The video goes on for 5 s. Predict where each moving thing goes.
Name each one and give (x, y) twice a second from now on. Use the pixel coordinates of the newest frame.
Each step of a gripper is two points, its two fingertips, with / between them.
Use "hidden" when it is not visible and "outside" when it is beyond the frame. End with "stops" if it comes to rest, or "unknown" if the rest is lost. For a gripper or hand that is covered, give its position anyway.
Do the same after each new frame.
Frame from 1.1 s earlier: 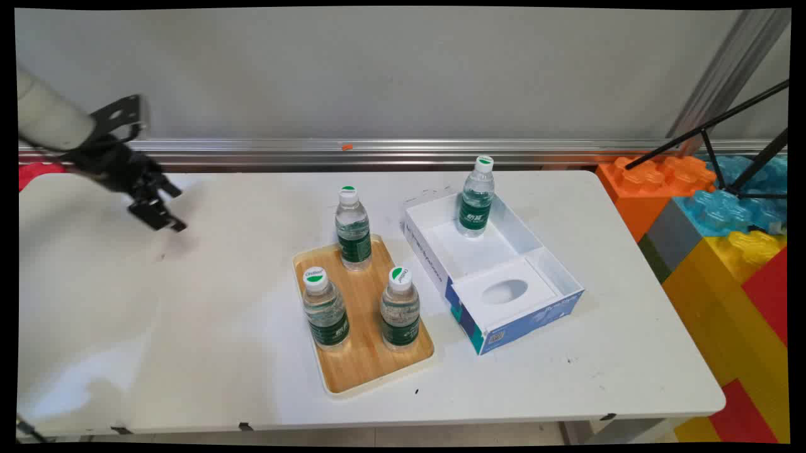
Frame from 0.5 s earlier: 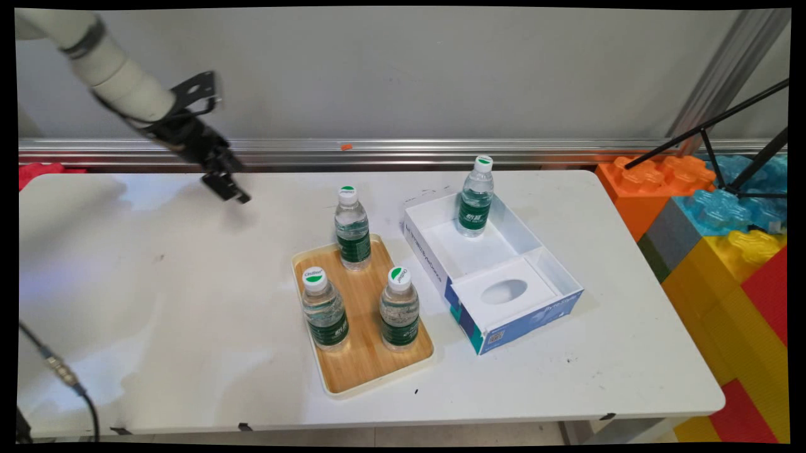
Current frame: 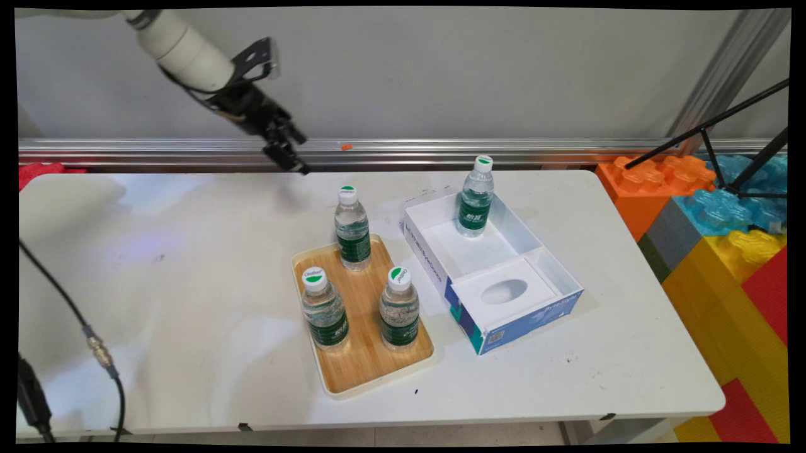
water bottle with green label: (476, 199) (476, 199) (476, 199) (476, 199) (476, 199) (476, 199) (476, 199) (483, 192) (469, 162) (448, 128) (403, 117)
robot gripper: (306, 171)/(304, 140) (354, 156)/(354, 124) (387, 167)/(387, 136) (417, 180)/(417, 149) (448, 194)/(448, 162) (467, 199)/(465, 169) (485, 203)/(481, 177) (496, 193)/(492, 170) (483, 161)/(479, 141) (464, 125)/(460, 107) (419, 114)/(415, 96)

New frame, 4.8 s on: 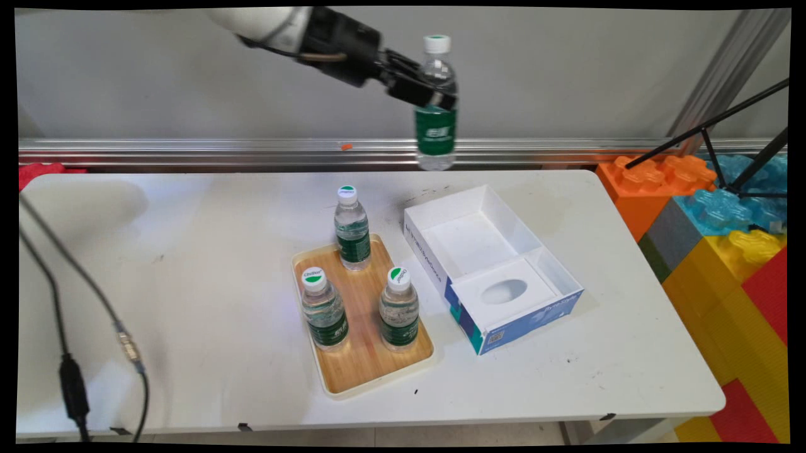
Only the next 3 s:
water bottle with green label: (436, 107) (353, 133) (279, 160) (273, 201) (289, 235) (301, 245) (312, 254)
robot gripper: (453, 103)/(448, 87) (366, 131)/(365, 109) (289, 161)/(291, 135) (282, 207)/(284, 180) (296, 243)/(299, 214) (306, 260)/(314, 224) (316, 278)/(329, 234)

